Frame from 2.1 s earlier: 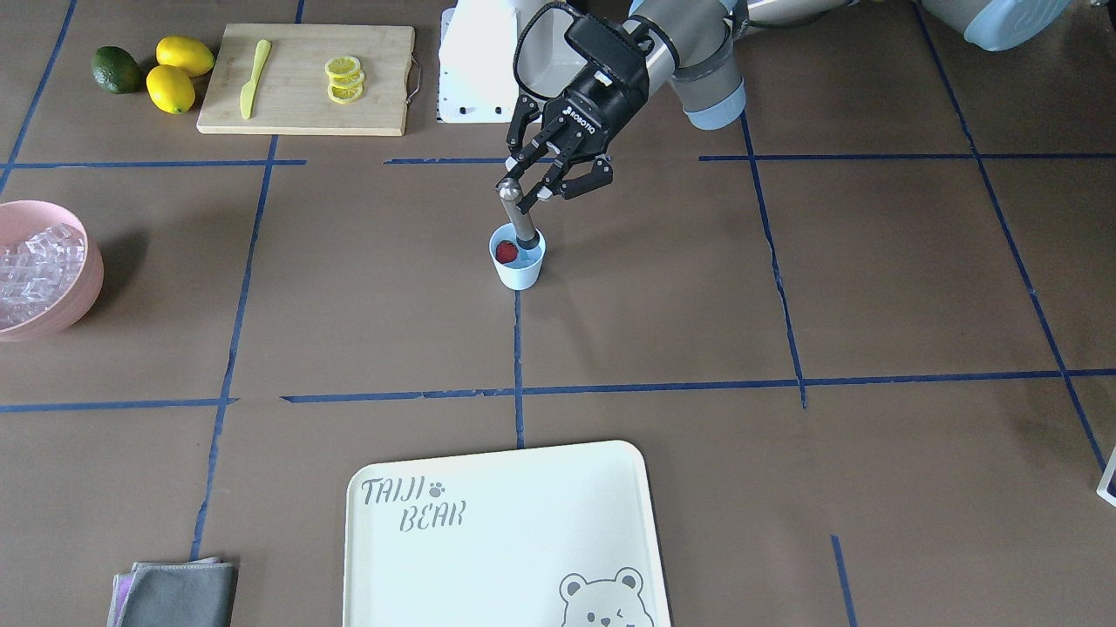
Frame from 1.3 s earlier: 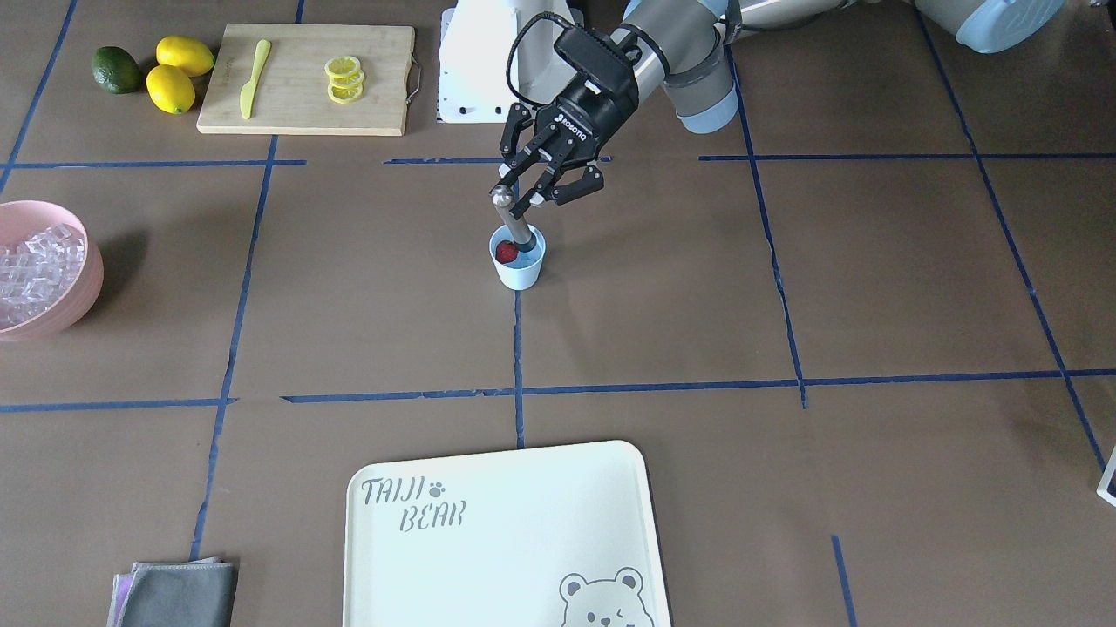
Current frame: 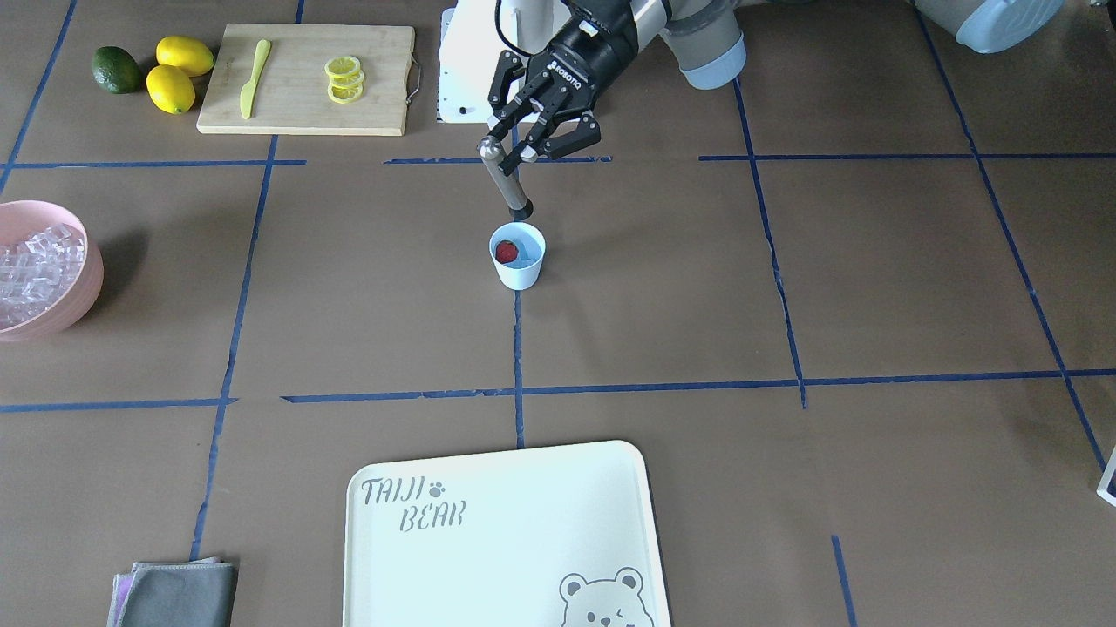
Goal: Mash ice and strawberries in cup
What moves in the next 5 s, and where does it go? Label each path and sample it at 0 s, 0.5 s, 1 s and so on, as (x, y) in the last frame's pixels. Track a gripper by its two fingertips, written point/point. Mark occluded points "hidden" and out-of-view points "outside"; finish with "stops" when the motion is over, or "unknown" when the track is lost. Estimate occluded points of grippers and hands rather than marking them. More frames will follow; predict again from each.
metal muddler with black tip: (507, 183) (604, 191) (701, 199) (807, 200) (901, 204) (953, 230) (999, 253) (1000, 256) (1001, 260) stops
robot's left gripper: (496, 177)/(477, 162) (534, 167)/(512, 154) (658, 229)/(636, 219) (830, 237)/(810, 233) (934, 249)/(915, 251) (997, 281)/(977, 283) (1022, 299)/(1003, 301) stops

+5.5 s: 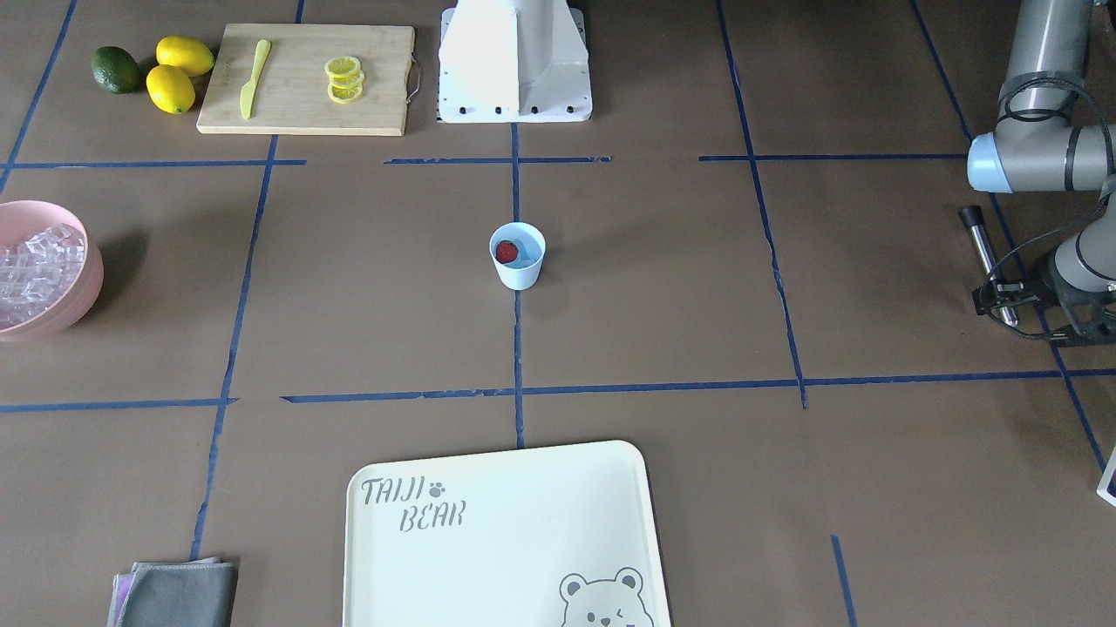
robot's left gripper: (1031, 306)/(981, 310) (1018, 280)/(956, 278) (1107, 212)/(1036, 204) outside outside outside outside outside outside stops

